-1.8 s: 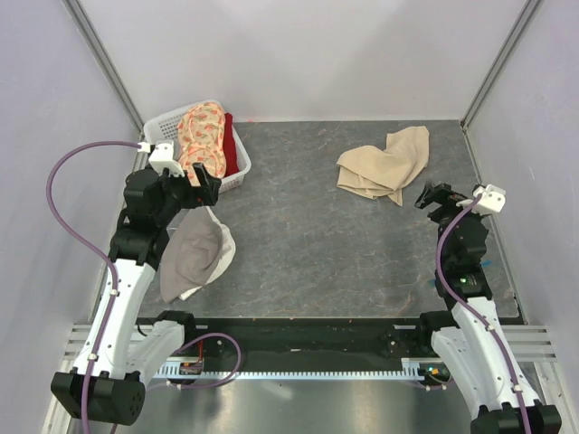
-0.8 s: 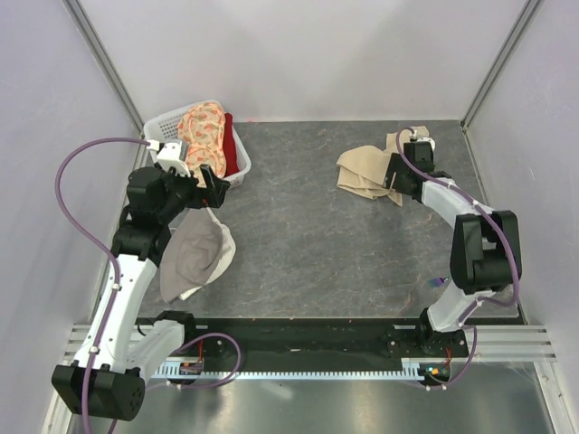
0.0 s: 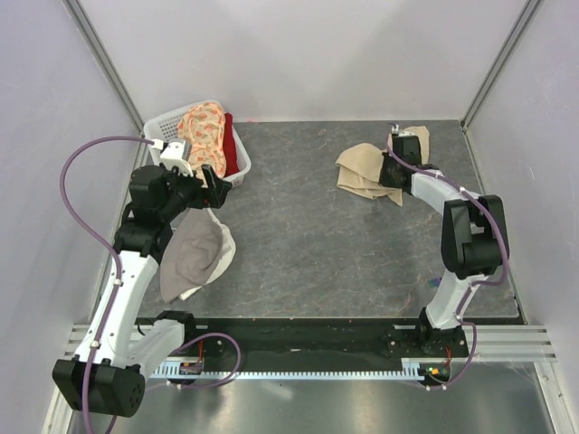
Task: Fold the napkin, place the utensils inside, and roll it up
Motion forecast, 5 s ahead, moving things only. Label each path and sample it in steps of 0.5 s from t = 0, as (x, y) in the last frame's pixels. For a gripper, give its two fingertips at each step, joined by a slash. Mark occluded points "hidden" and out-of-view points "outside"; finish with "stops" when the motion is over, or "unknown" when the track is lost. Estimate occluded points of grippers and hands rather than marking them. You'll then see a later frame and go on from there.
beige cloth napkin: (383, 165) (364, 181) (351, 190) (351, 190) (351, 190) (352, 190) (351, 202) (348, 218) (342, 224) (340, 225) (343, 218)
robot's left gripper: (204, 180)/(230, 183) (223, 187)/(246, 191) (274, 218)/(294, 221) (323, 235)/(340, 241) (329, 229)/(340, 236) (331, 231)/(331, 231) (331, 244)/(331, 244) (301, 282)/(301, 282) (291, 260)/(291, 260) (286, 255)/(286, 255) (284, 242)/(284, 242)
robot's right gripper: (382, 180)/(382, 180) (311, 181)/(324, 178) (368, 171)/(389, 175) (369, 198)/(387, 201) (378, 195)/(397, 198) (379, 194)/(399, 198) (380, 194)/(400, 198) (371, 164)/(389, 167) (370, 167)/(386, 170) (368, 175)/(381, 178) (378, 170)/(378, 170)

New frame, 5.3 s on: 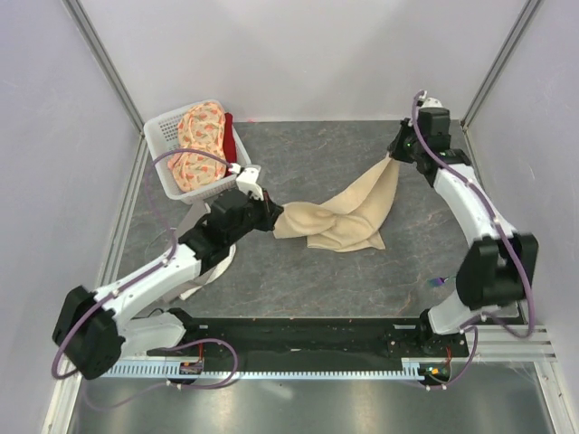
beige cloth napkin: (346, 212) (357, 222) (368, 232) (355, 233) (339, 206) (339, 206) (339, 206) (339, 206) (339, 206) (340, 206) (344, 208)
robot's left gripper: (282, 208)/(282, 208) (253, 161)/(253, 161) (209, 169)/(209, 169) (272, 131)/(272, 131) (277, 110)/(300, 111) (251, 119)/(279, 118) (236, 174)/(264, 175) stops
robot's right gripper: (391, 147)/(391, 147) (457, 116)/(457, 116) (532, 127)/(532, 127) (425, 126)/(425, 126) (381, 122)/(404, 127) (388, 197)/(410, 205) (411, 238)/(423, 244) (418, 259)/(430, 266) (421, 262)/(431, 268) (423, 263)/(426, 265) (436, 253)/(436, 253)

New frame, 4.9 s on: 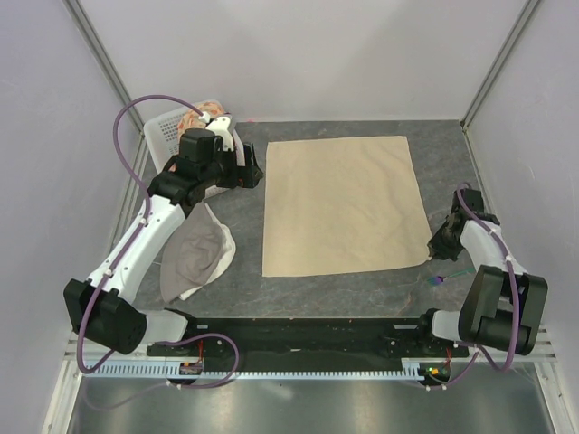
beige cloth napkin: (343, 207) (355, 213) (338, 207) (328, 197) (320, 190) (318, 186) stops
robot's right gripper: (433, 256)/(433, 256) (452, 245)/(452, 245) (365, 195)/(365, 195) (299, 166)/(299, 166) (285, 154)/(285, 154) (281, 141)/(281, 141) (281, 139)/(281, 139) (278, 136)/(282, 142) (292, 133)/(300, 142) (402, 190)/(415, 202) (443, 261)/(451, 278)

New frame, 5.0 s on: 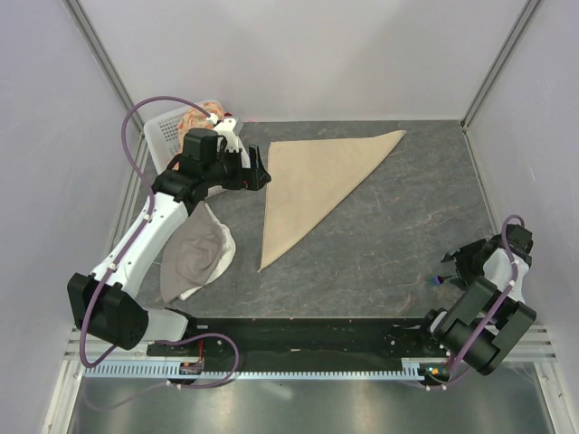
iridescent fork: (461, 272) (452, 264) (442, 257) (422, 242) (410, 233) (393, 218) (351, 190) (328, 187) stops
robot's right gripper: (443, 261)/(451, 278) (448, 269)/(454, 285) (437, 262)/(437, 262) (413, 249)/(413, 249) (405, 242)/(406, 242) (393, 237)/(393, 237) (338, 191)/(338, 191) (326, 189)/(326, 189) (327, 192)/(327, 192) (325, 192)/(329, 196) (330, 171)/(337, 178)

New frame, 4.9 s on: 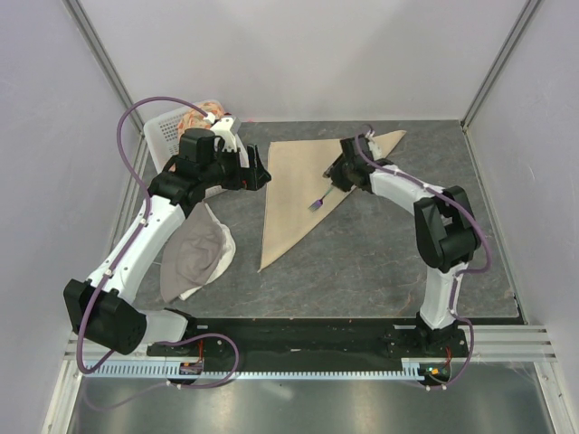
robot's right gripper: (327, 175)/(334, 182) (369, 157)/(379, 167) (390, 146)/(398, 156) (394, 136)/(402, 145) (397, 132)/(403, 142) (400, 133)/(404, 139) (403, 136)/(404, 138) (404, 138)/(404, 138) (404, 132)/(411, 142) (409, 138)/(413, 143) (408, 135)/(411, 140)

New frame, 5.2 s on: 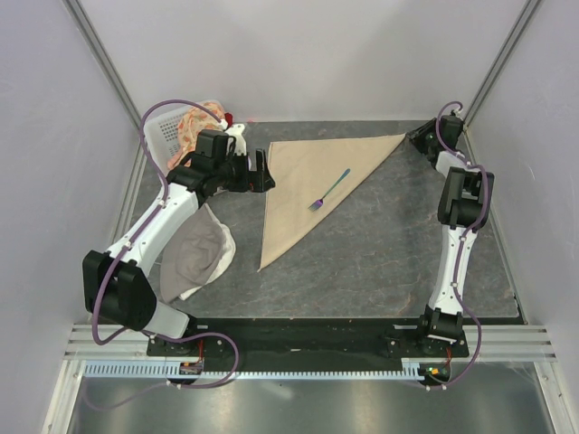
robot's right gripper: (408, 136)/(411, 140) (404, 134)/(408, 139) (402, 135)/(407, 143) (405, 139)/(410, 148) (407, 139)/(412, 148) (406, 136)/(410, 142) (403, 134)/(406, 139) (402, 137)/(402, 137) (393, 142)/(393, 142) (373, 144)/(373, 144) (343, 172)/(343, 172)

